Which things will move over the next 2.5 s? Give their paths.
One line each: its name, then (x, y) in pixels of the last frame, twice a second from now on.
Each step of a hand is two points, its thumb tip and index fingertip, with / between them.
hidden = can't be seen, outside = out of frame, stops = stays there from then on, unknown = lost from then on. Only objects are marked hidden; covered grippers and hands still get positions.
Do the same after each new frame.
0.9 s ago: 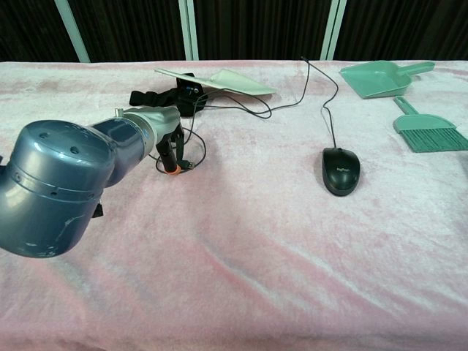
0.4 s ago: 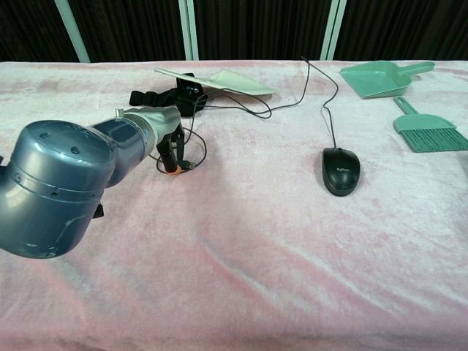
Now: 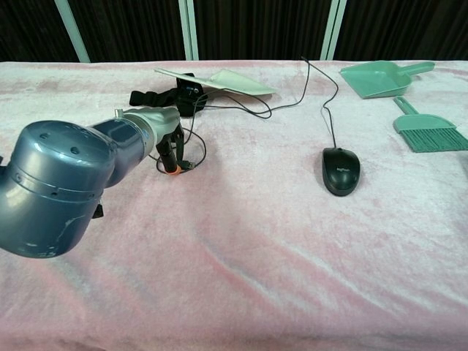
black USB plug of mouse cable: (187, 165) (190, 163) (197, 136) (214, 97) (233, 80) (241, 96)
robot hand: (180, 170)/(181, 163) (182, 168)/(183, 161) (190, 141)/(191, 134) (206, 104)/(209, 96) (224, 91)/(229, 80) (231, 107)/(238, 94)

